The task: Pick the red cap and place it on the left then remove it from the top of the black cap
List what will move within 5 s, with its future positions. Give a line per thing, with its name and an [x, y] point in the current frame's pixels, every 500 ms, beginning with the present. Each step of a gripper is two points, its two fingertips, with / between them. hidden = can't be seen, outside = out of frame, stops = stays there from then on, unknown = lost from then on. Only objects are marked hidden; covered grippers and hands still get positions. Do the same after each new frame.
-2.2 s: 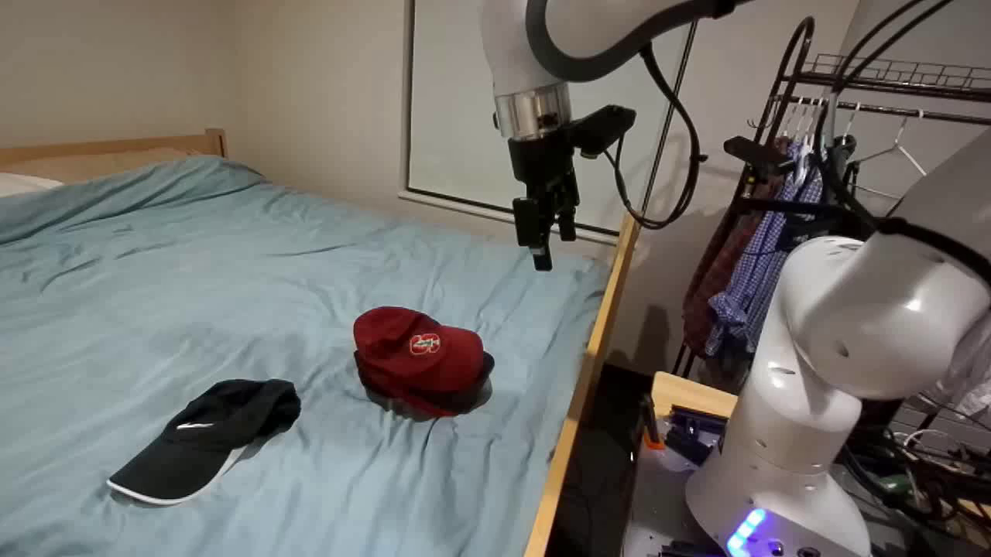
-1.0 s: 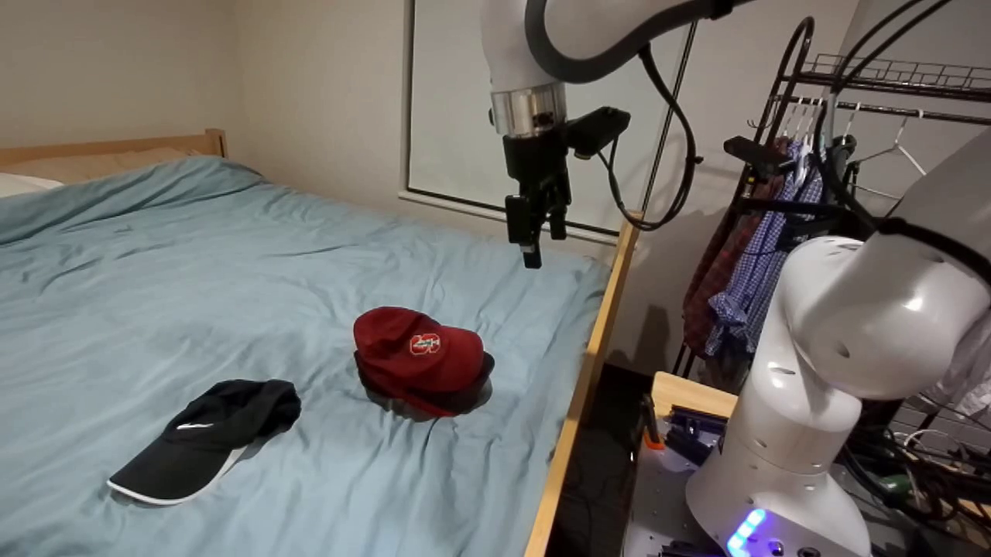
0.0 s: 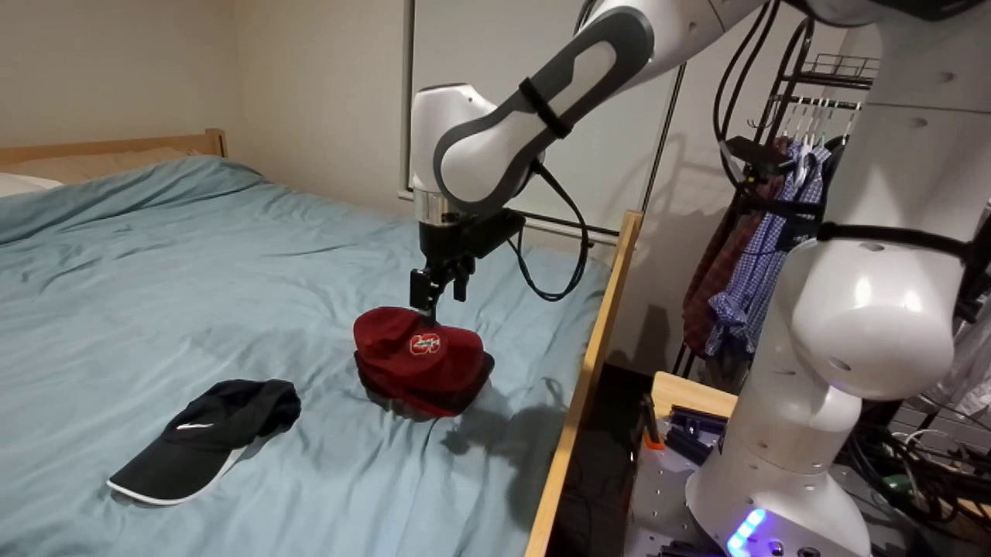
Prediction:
red cap: [418, 353] [418, 353] [418, 354] [418, 355] [418, 356] [416, 358] [403, 354] [352, 339] [317, 333] [292, 364] [269, 402]
black and red cap with S logo: [415, 373] [415, 373] [415, 373] [415, 373] [415, 373] [413, 375] [400, 373] [354, 362] [321, 360] [300, 388] [283, 422]
gripper: [459, 300]/[431, 324] [460, 302]/[431, 326] [441, 311]/[414, 334] [419, 315]/[393, 338] [417, 311]/[393, 335] [405, 329]/[391, 342] [401, 330]/[398, 332] [356, 309]/[351, 309] [321, 298]/[315, 298] [317, 320]/[311, 319] [303, 368]/[299, 367]

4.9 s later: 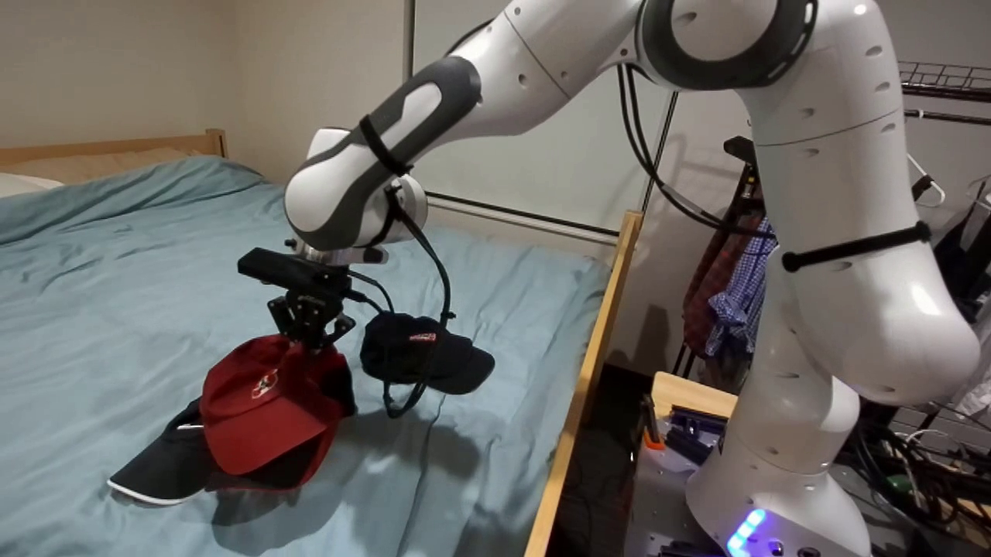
red cap: [269, 401] [266, 411] [266, 422] [265, 434] [265, 437] [264, 435] [263, 436] [263, 436] [268, 439] [276, 443] [280, 439]
black and red cap with S logo: [283, 421] [280, 432] [278, 443] [275, 453] [274, 456] [274, 456] [274, 456] [274, 456] [280, 458] [288, 460] [293, 455]
gripper: [306, 365]/[301, 363] [304, 376]/[299, 374] [306, 394]/[302, 392] [307, 404]/[296, 398] [317, 408]/[286, 390] [315, 403]/[274, 378] [312, 404]/[274, 383] [303, 405]/[286, 395] [299, 385]/[296, 384] [307, 392]/[303, 391] [311, 403]/[308, 401]

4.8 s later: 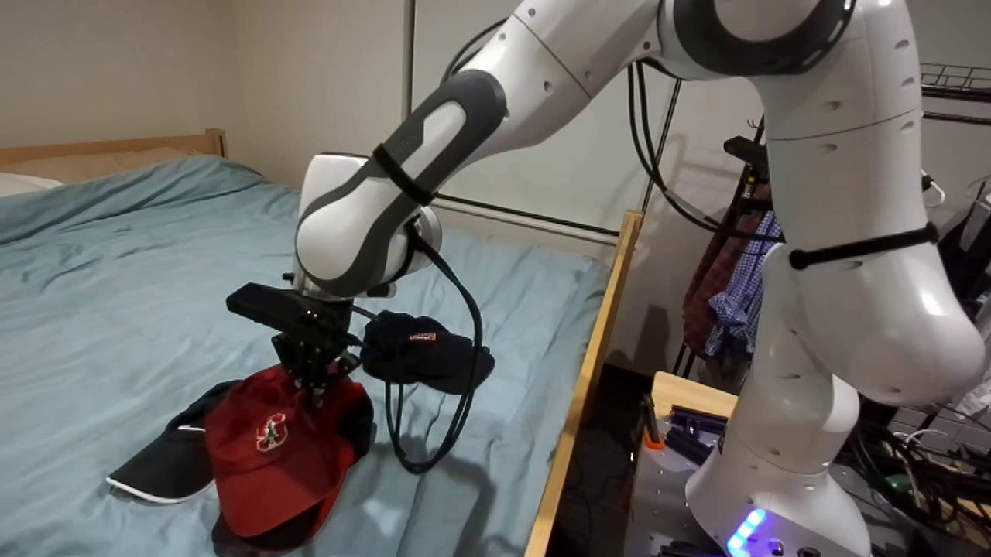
red cap: [280, 446] [280, 430] [277, 427] [278, 426] [278, 426] [278, 426] [278, 427] [277, 428] [294, 427] [312, 426] [330, 424]
gripper: [311, 405]/[307, 403] [310, 393]/[306, 391] [306, 392]/[300, 388] [312, 397]/[283, 380] [320, 389]/[276, 363] [314, 387]/[275, 365] [296, 384]/[279, 375] [296, 386]/[293, 385] [293, 362]/[291, 361] [318, 350]/[316, 349] [380, 389]/[378, 387]

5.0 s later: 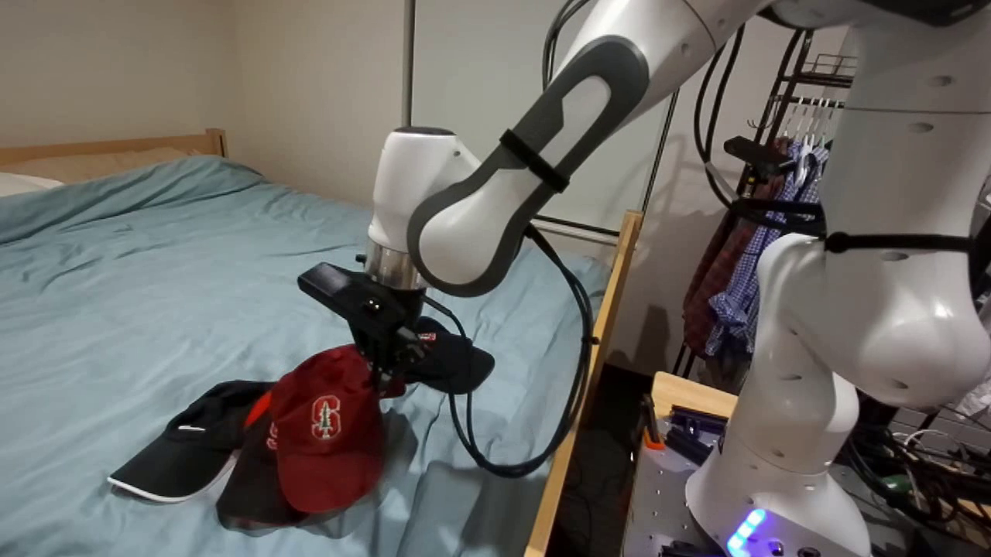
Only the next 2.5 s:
red cap: [330, 424] [367, 455] [393, 479] [398, 482] stops
gripper: [380, 389]/[378, 387] [414, 430]/[412, 428] [438, 442]/[436, 441] [435, 439]/[424, 429] [427, 409]/[386, 390] [440, 303]/[383, 297]

